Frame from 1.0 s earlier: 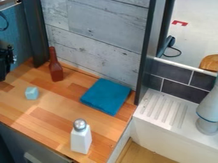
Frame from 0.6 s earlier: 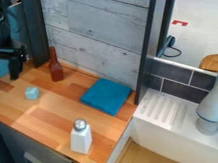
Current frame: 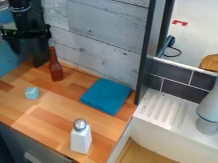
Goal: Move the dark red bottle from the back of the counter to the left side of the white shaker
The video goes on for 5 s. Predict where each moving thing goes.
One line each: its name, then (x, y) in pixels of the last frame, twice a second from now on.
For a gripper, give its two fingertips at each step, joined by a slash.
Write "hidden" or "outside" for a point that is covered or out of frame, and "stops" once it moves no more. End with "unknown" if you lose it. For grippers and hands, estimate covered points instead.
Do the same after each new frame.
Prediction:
dark red bottle: (56, 67) (56, 67) (56, 67) (56, 67) (54, 67) (53, 62) (51, 67) (49, 94) (49, 111) (46, 122) (45, 129)
black robot gripper: (18, 55)/(44, 55) (36, 52)/(60, 51) (40, 52)/(64, 52) (45, 53)/(63, 53) (45, 55)/(57, 55) (43, 49)/(53, 49) (39, 53)/(50, 53) (35, 77)/(46, 77) (35, 95)/(46, 95) (33, 106)/(44, 107) (32, 115)/(43, 116)

